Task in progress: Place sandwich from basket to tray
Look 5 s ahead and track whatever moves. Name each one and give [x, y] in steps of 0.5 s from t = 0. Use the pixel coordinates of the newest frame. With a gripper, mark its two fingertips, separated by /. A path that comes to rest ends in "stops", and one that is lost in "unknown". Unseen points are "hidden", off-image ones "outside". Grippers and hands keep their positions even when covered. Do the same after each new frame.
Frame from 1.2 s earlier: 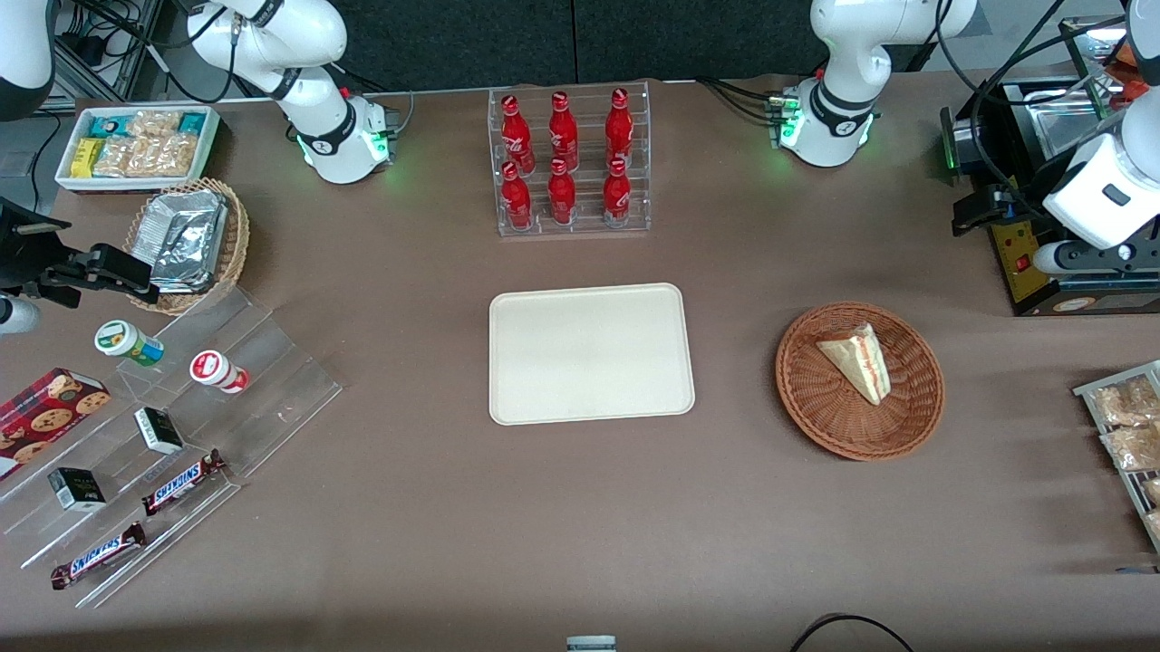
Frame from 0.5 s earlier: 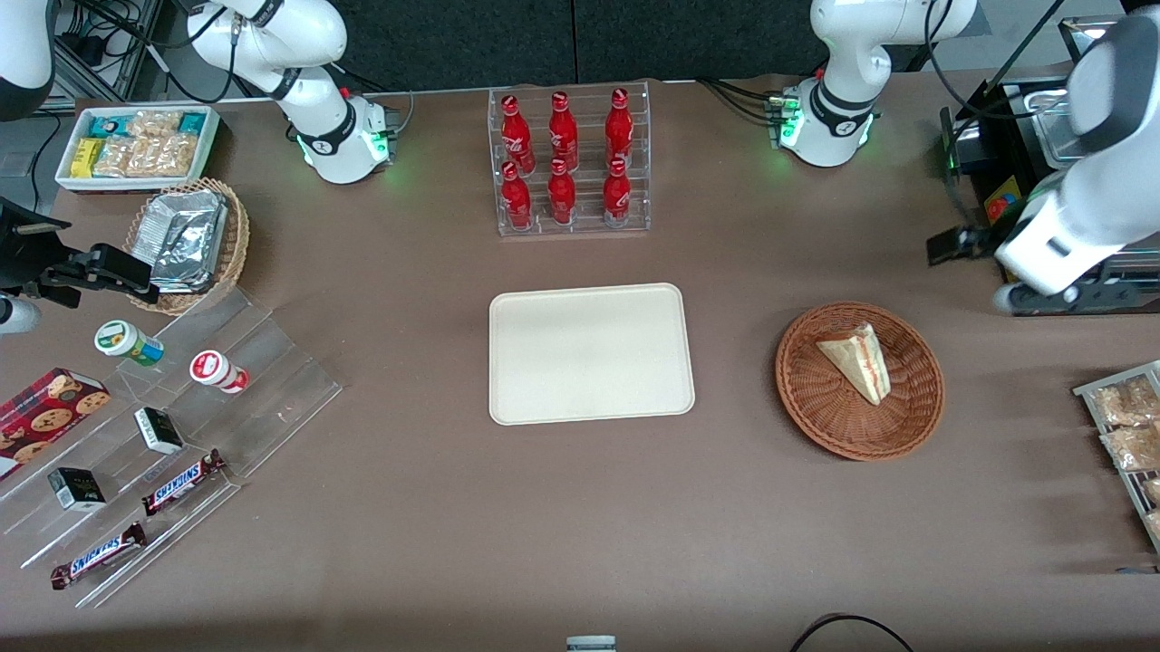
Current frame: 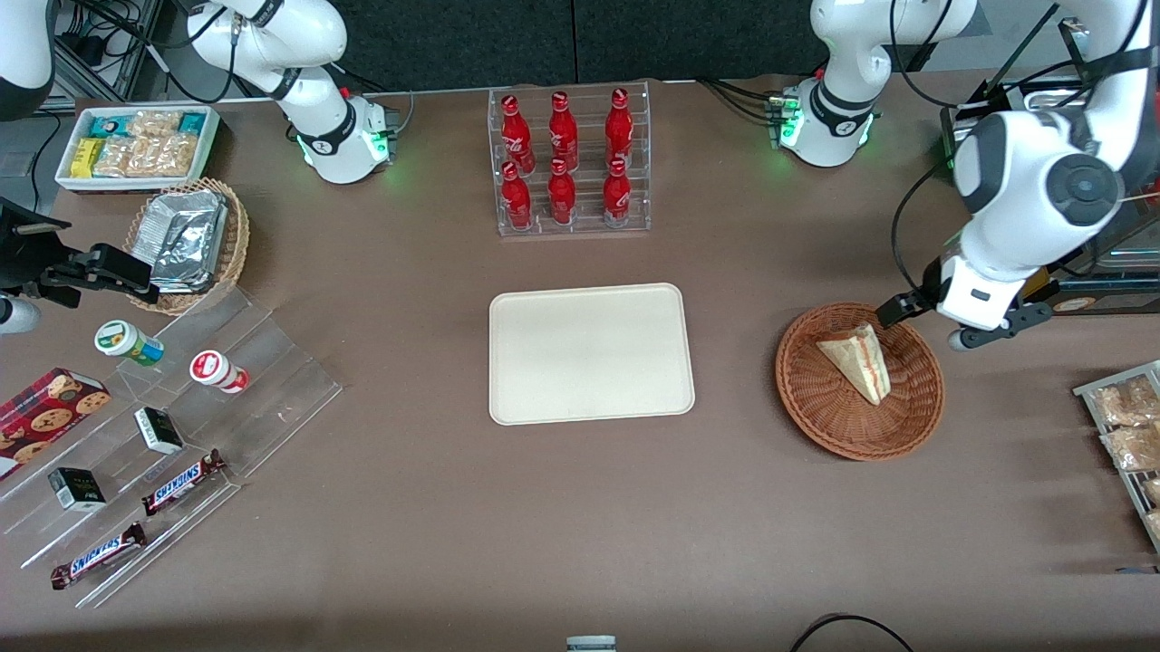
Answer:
triangular sandwich: [859, 360] [859, 360] [859, 360] [859, 360] [859, 359] [859, 357] [821, 346] [742, 327] [666, 330] [599, 334] [594, 338]
gripper: [885, 323]/[935, 305] [856, 341]/[895, 317] [840, 351]/[877, 327] [840, 351]/[875, 328] [845, 349]/[862, 338] [854, 351]/[860, 347] [841, 315]/[849, 311] [730, 292]/[739, 290] [635, 297]/[643, 295] [592, 304]/[599, 303] [590, 316]/[597, 316]

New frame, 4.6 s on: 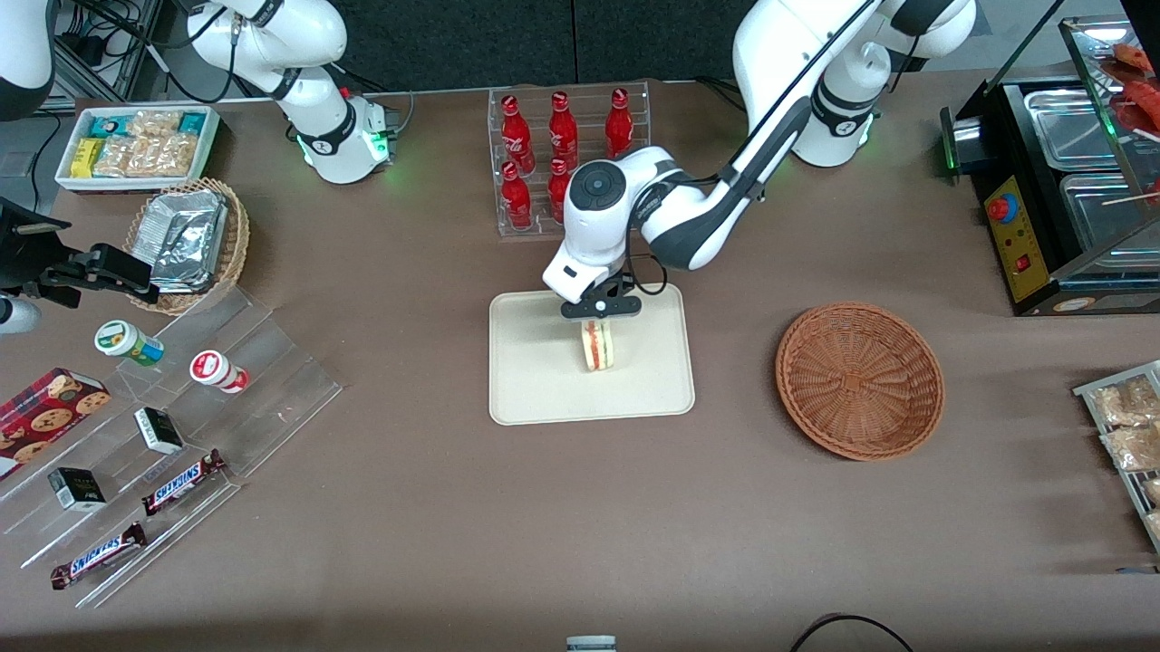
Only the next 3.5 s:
gripper: [590, 307]/[597, 306] [589, 316]/[597, 316] [578, 319]/[610, 317] [612, 308]/[665, 293] [713, 284]/[773, 261] [820, 259]/[890, 241] [935, 234]/[1010, 230] [953, 210]/[1030, 209]

